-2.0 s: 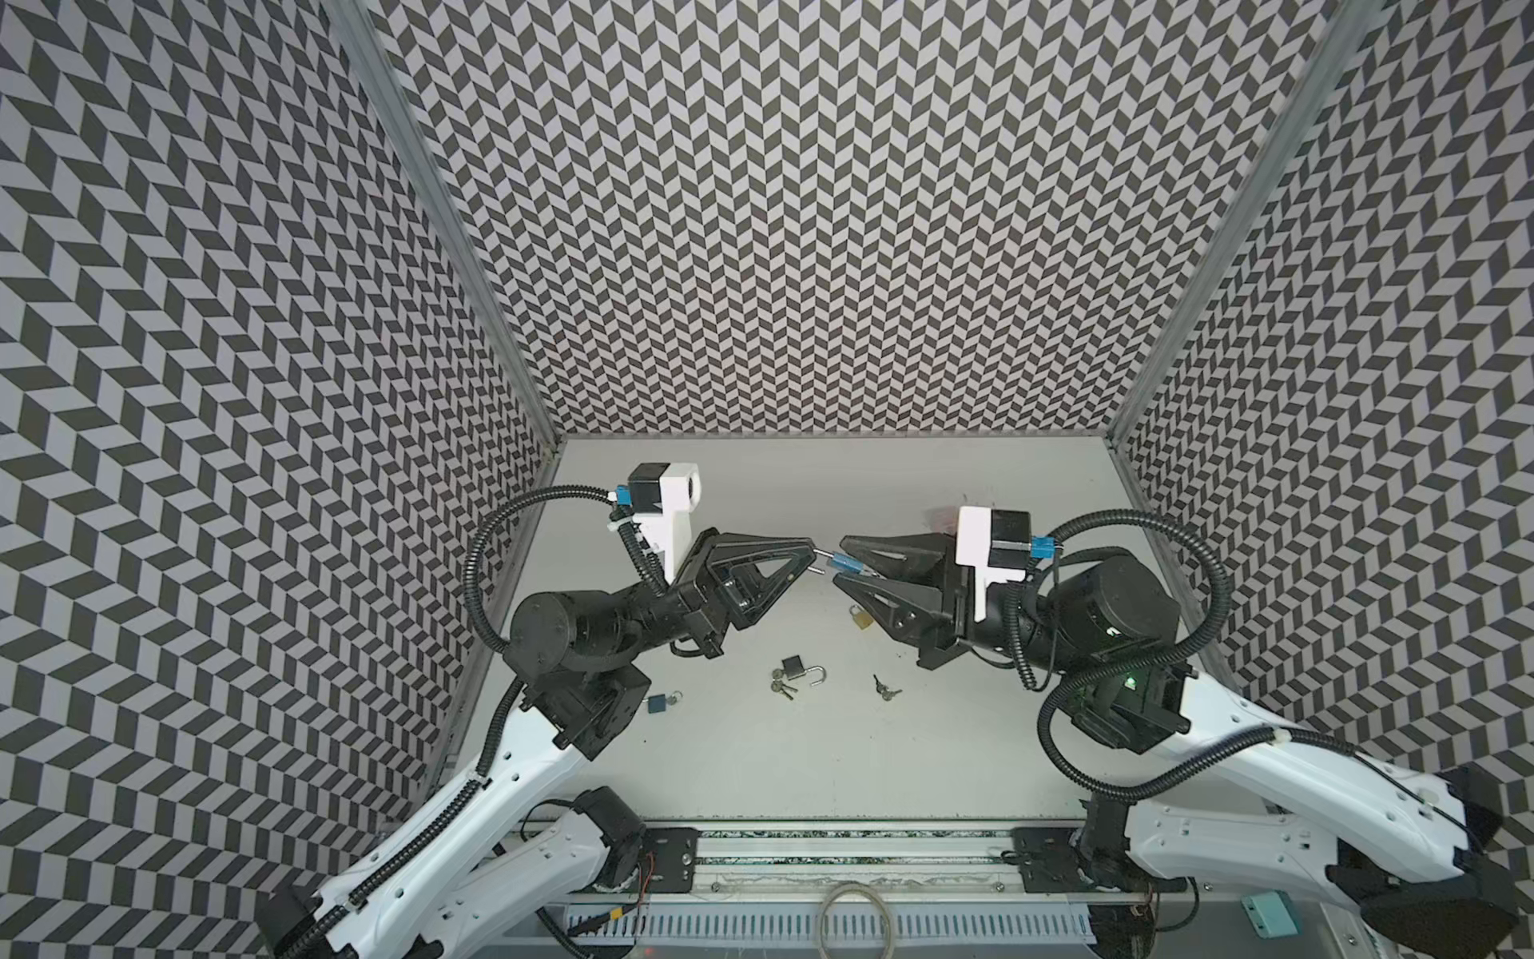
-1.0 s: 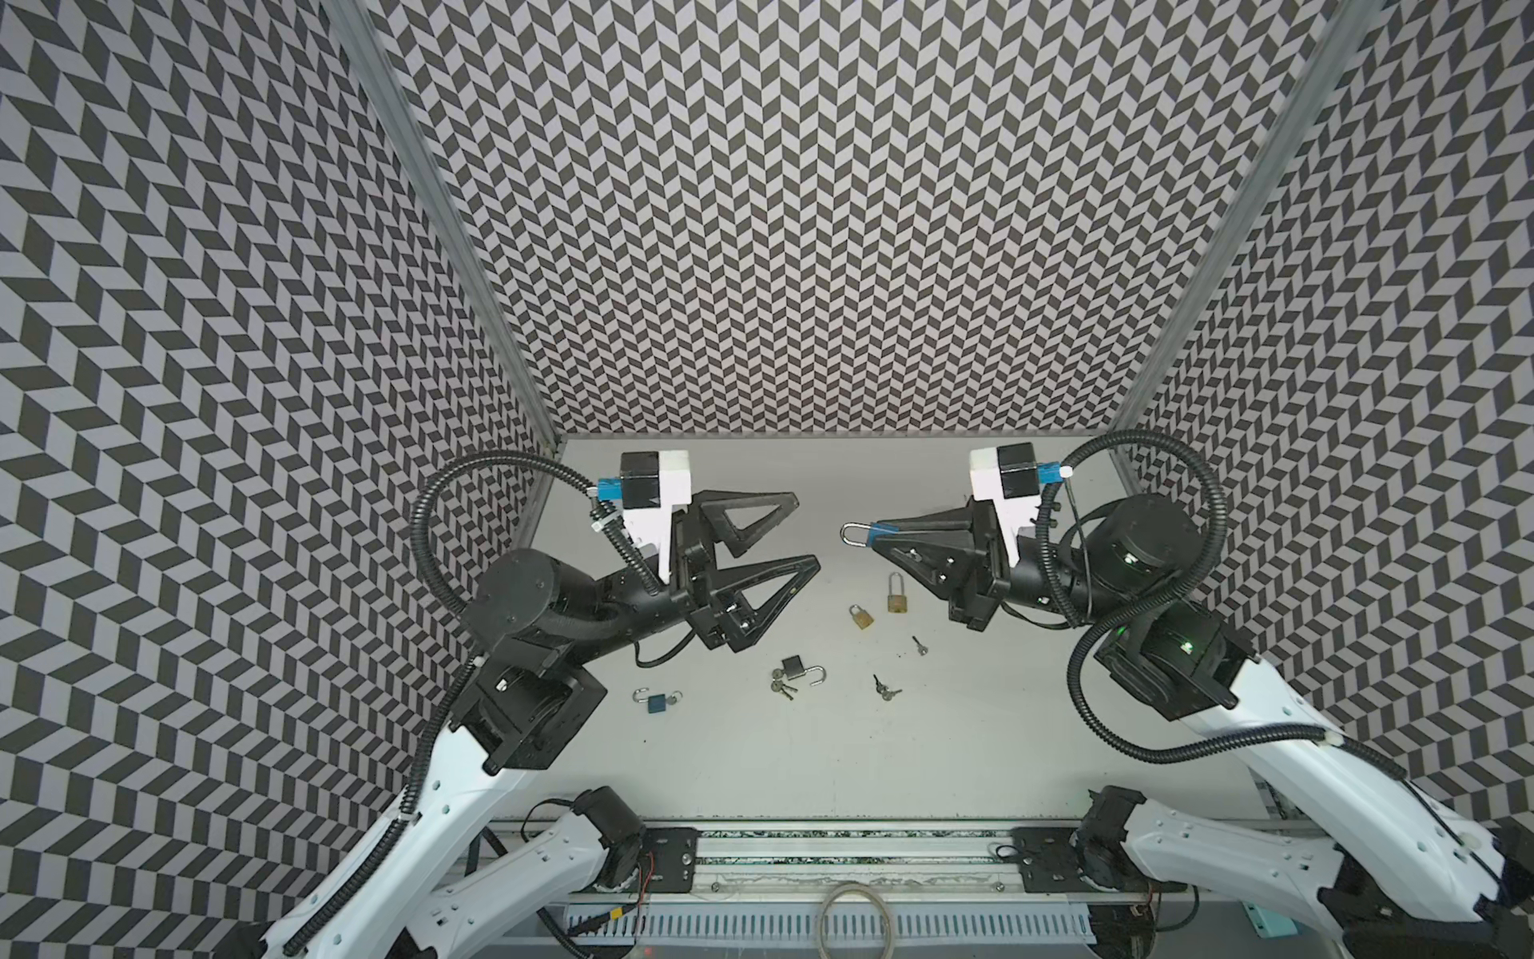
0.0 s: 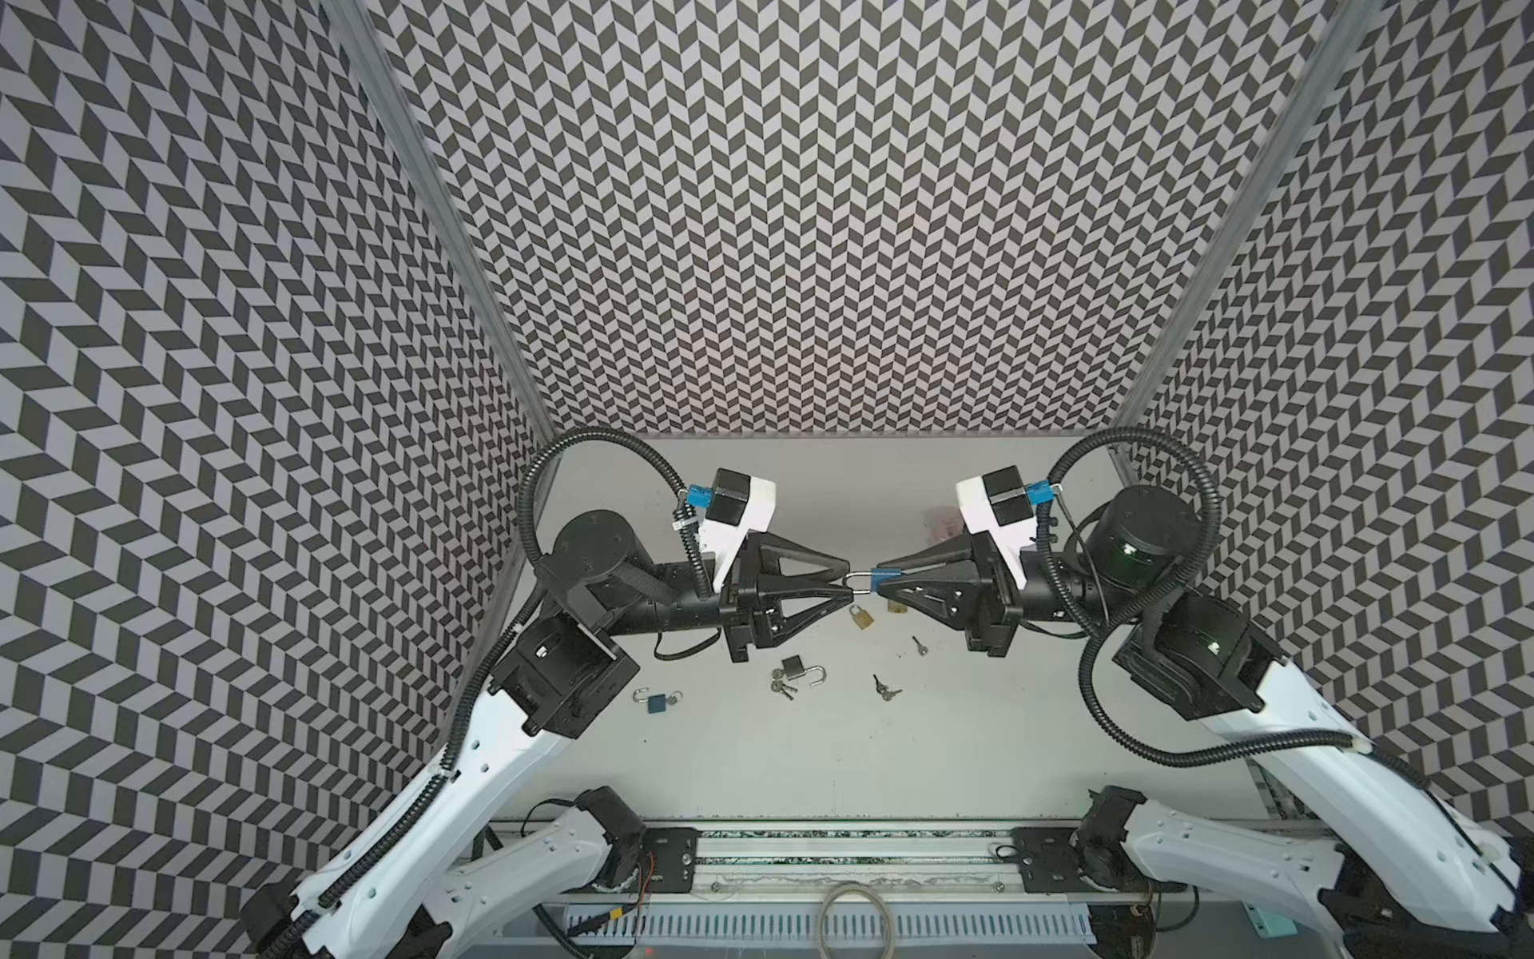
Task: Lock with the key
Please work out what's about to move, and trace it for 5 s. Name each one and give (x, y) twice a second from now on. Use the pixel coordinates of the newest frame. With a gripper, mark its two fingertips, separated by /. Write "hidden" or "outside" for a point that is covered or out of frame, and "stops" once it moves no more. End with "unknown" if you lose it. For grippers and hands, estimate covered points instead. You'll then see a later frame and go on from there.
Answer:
left gripper: (851, 563)/(853, 595) (851, 569)/(853, 593) (853, 576)/(853, 590) (864, 584)/(864, 596) (879, 587)/(878, 599) (882, 582)/(881, 606) (863, 570)/(867, 623) (867, 576)/(870, 612) (870, 585)/(870, 603) (881, 586)/(880, 599) (891, 585)/(888, 597)

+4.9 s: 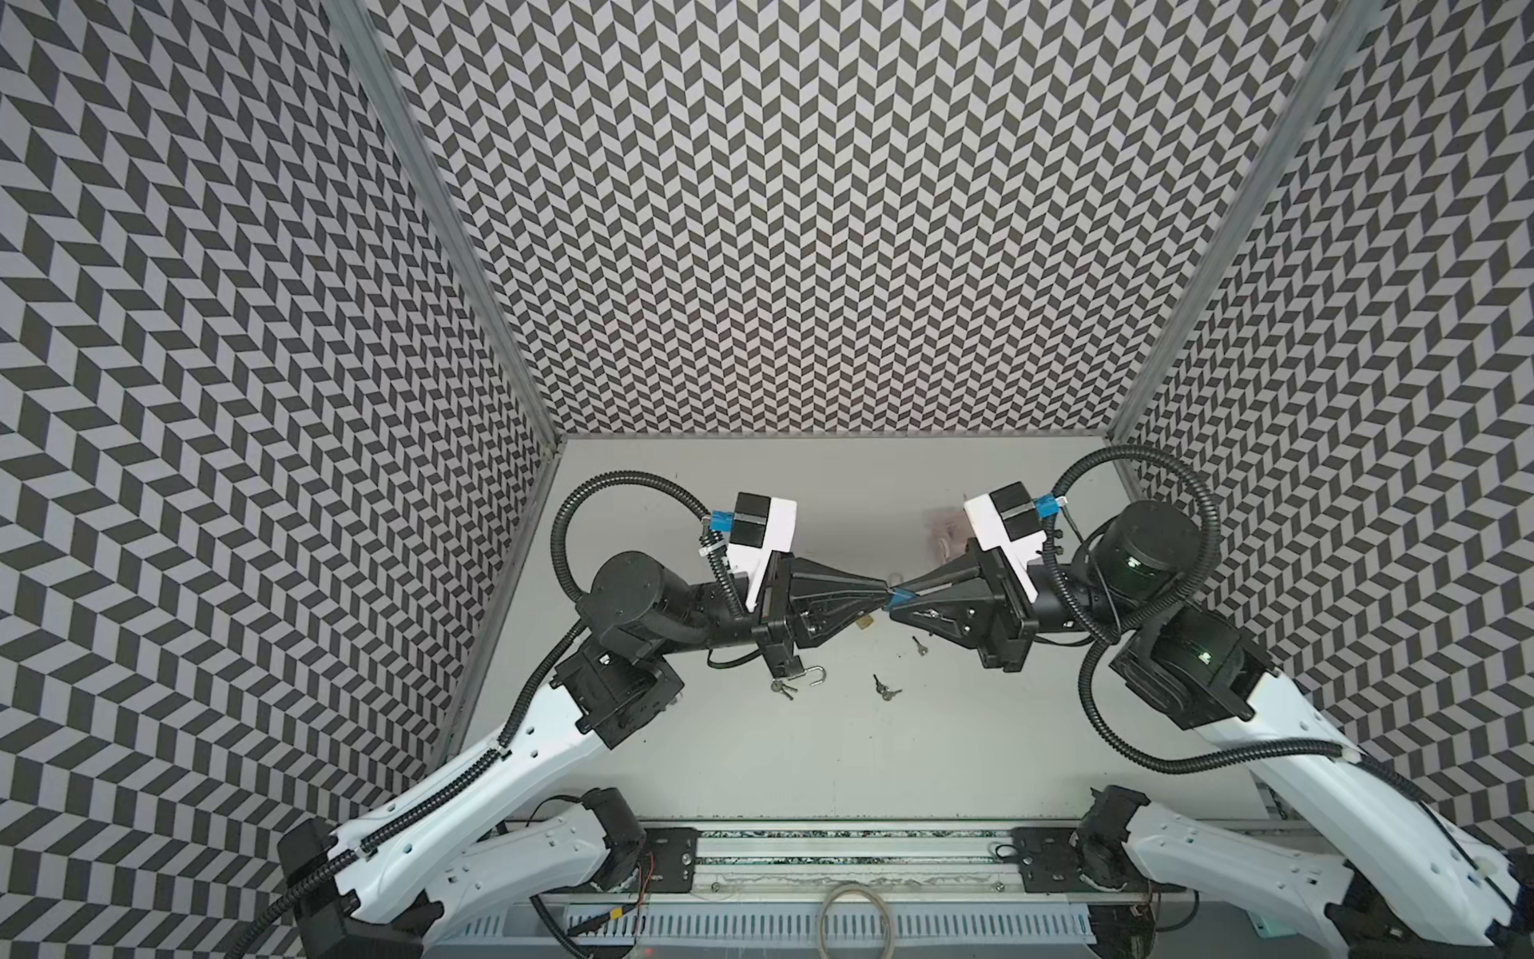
left gripper: (892, 585)/(889, 597) (886, 586)/(885, 598) (880, 588)/(879, 600) (896, 589)/(894, 602) (905, 585)/(906, 604) (860, 567)/(868, 620) (868, 566)/(876, 612) (873, 575)/(878, 598) (863, 586)/(866, 598) (853, 591)/(856, 603) (842, 570)/(846, 595)

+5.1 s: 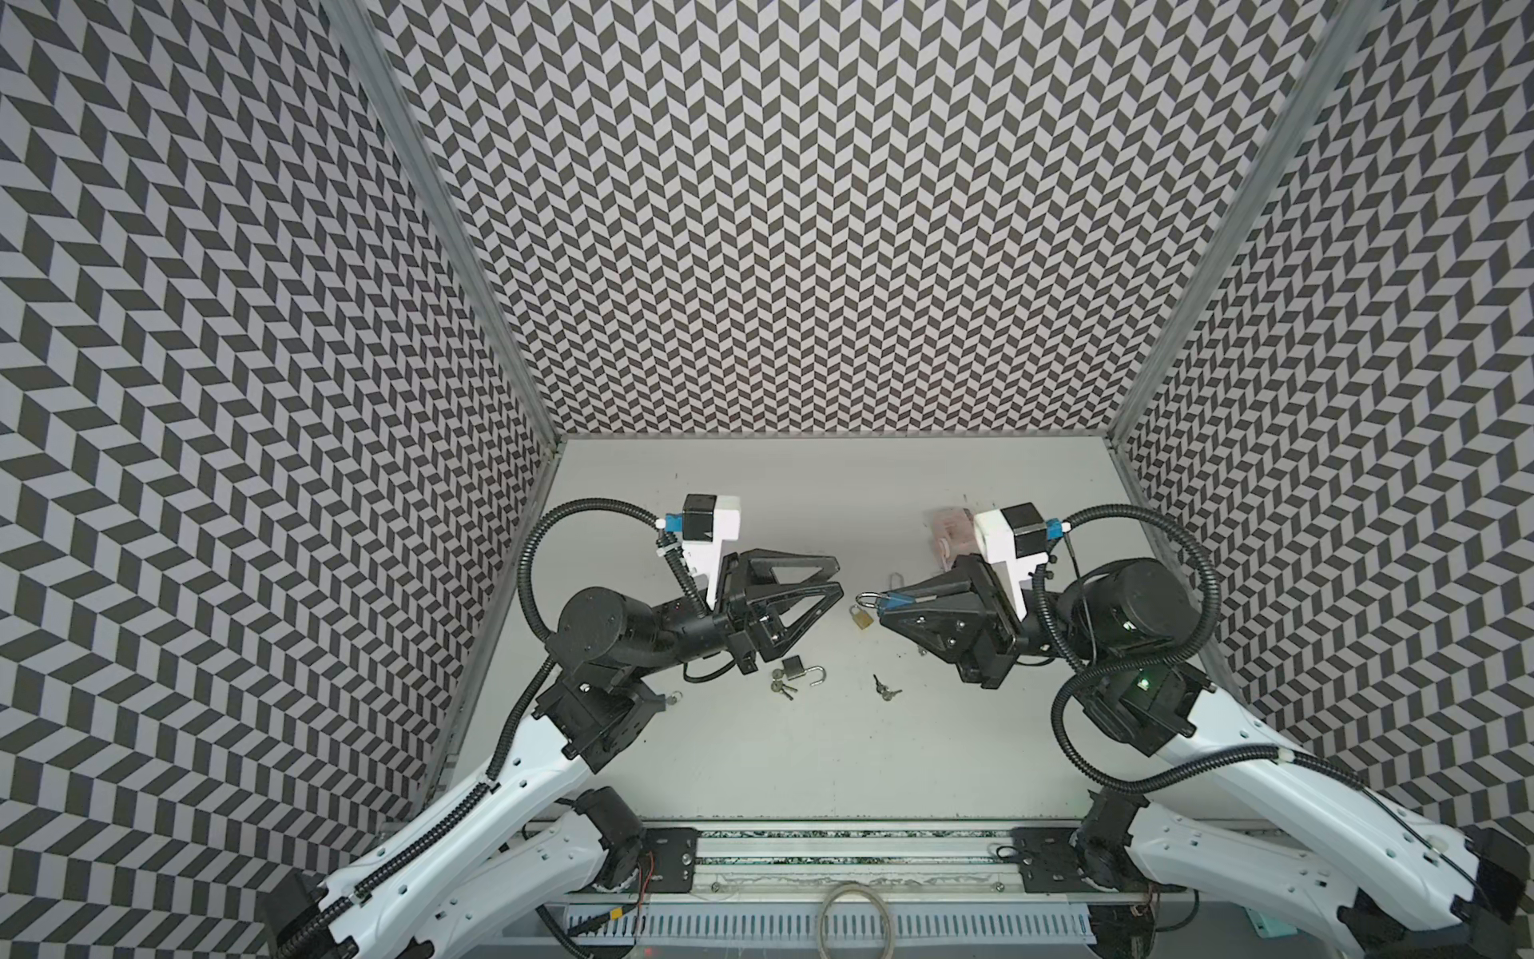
right gripper: (880, 595)/(877, 616) (872, 595)/(868, 618) (867, 592)/(861, 615) (867, 580)/(867, 616) (866, 568)/(872, 620) (859, 572)/(861, 606) (855, 575)/(853, 595) (862, 575)/(861, 596) stops

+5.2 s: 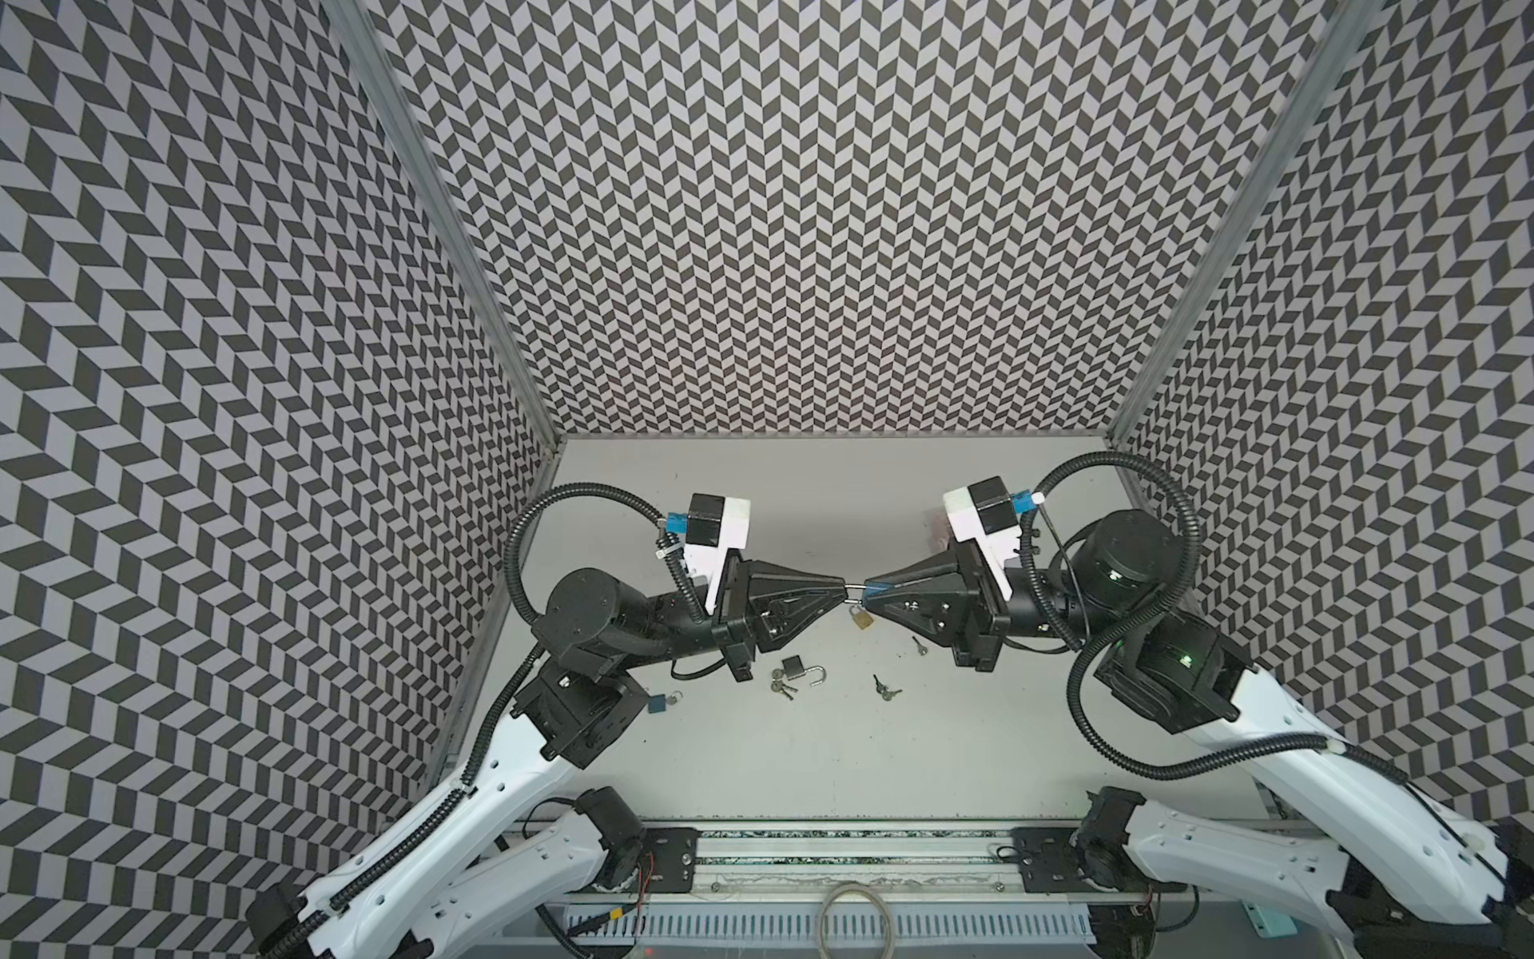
left gripper: (846, 580)/(848, 595) (851, 585)/(851, 599) (851, 585)/(851, 599) (854, 584)/(854, 598) (858, 583)/(858, 597) (854, 567)/(858, 590) (821, 551)/(832, 622) (860, 566)/(866, 608) (867, 579)/(870, 594) (839, 566)/(841, 578) (839, 561)/(841, 571)
right gripper: (863, 583)/(863, 604) (863, 585)/(863, 607) (865, 585)/(863, 607) (866, 585)/(864, 607) (868, 585)/(865, 607) (867, 586)/(861, 610) (893, 582)/(891, 609) (874, 595)/(869, 621) (868, 597)/(861, 623) (863, 573)/(877, 652) (851, 563)/(856, 611)

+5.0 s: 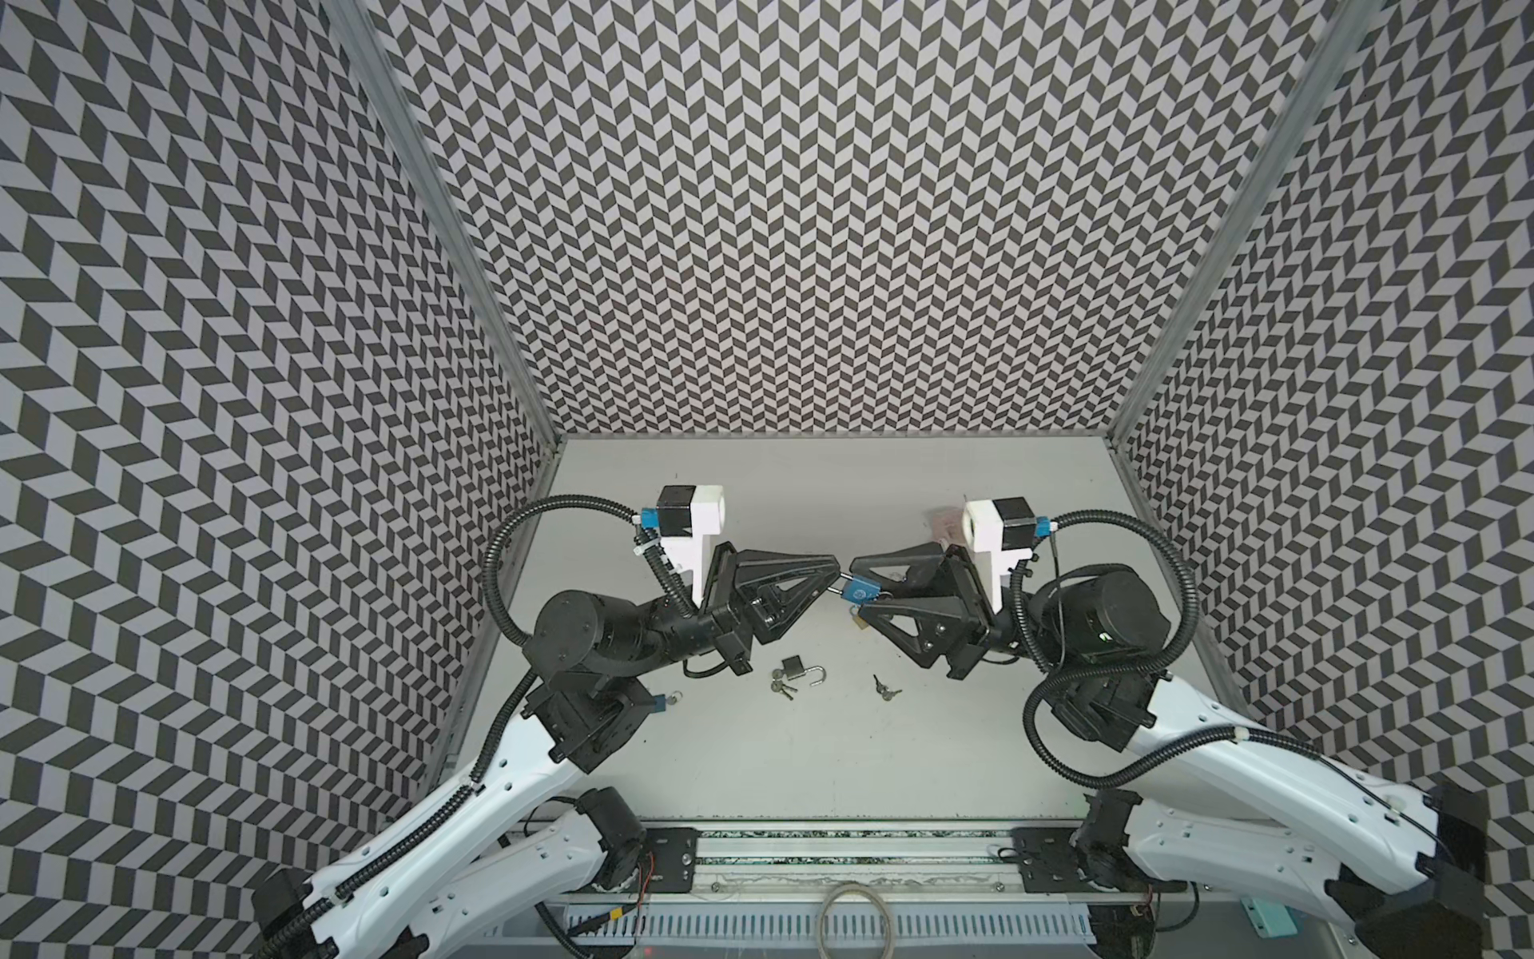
blue padlock: (858, 590) (856, 587) (862, 585) (873, 589) (875, 592) (873, 596) (873, 602) (877, 617) (876, 607) (863, 628) (906, 571)
left gripper: (839, 561)/(841, 571) (839, 561)/(841, 573) (836, 545)/(844, 587) (847, 561)/(851, 595) (850, 579)/(851, 597) (849, 588)/(849, 603) (850, 595)/(850, 609) (858, 609)/(858, 626) (861, 596)/(861, 610) (899, 587)/(899, 599) (825, 590)/(825, 599)
right gripper: (851, 563)/(856, 611) (853, 573)/(851, 597) (861, 570)/(860, 593) (871, 574)/(871, 598) (872, 577)/(872, 601) (869, 584)/(871, 606) (868, 590)/(871, 612) (873, 602)/(875, 626) (873, 594)/(872, 617) (856, 623)/(848, 643) (908, 559)/(911, 580)

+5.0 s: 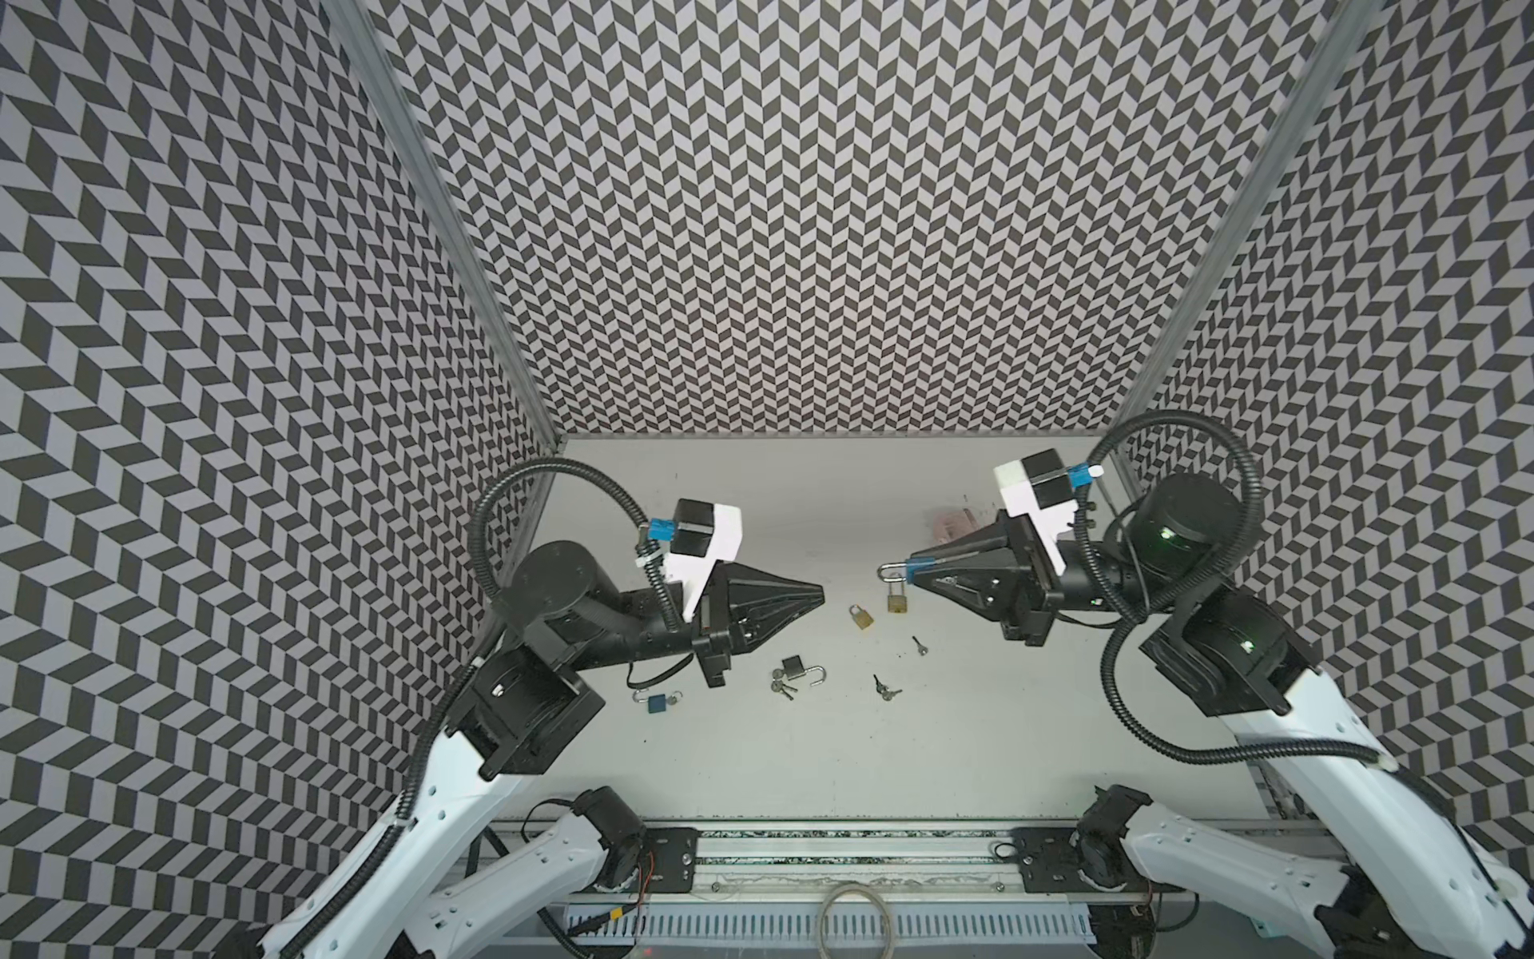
blue padlock: (906, 571) (899, 573) (885, 588) (881, 595) (885, 592) (887, 590) (887, 591) (887, 592) (896, 595) (906, 597) (916, 599)
left gripper: (825, 590)/(825, 599) (834, 580)/(839, 626) (853, 582)/(854, 614) (860, 584)/(860, 609) (862, 588)/(862, 606) (863, 590)/(863, 604) (864, 590)/(864, 603) (865, 590)/(865, 602) (859, 584)/(861, 614) (853, 579)/(857, 626) (846, 573)/(853, 638)
right gripper: (908, 559)/(911, 580) (899, 559)/(901, 580) (882, 576)/(884, 597) (876, 581)/(879, 604) (882, 577)/(884, 601) (885, 575)/(887, 600) (885, 575)/(887, 601) (885, 575)/(887, 602) (892, 578)/(893, 604) (900, 580)/(900, 607) (908, 583)/(906, 609)

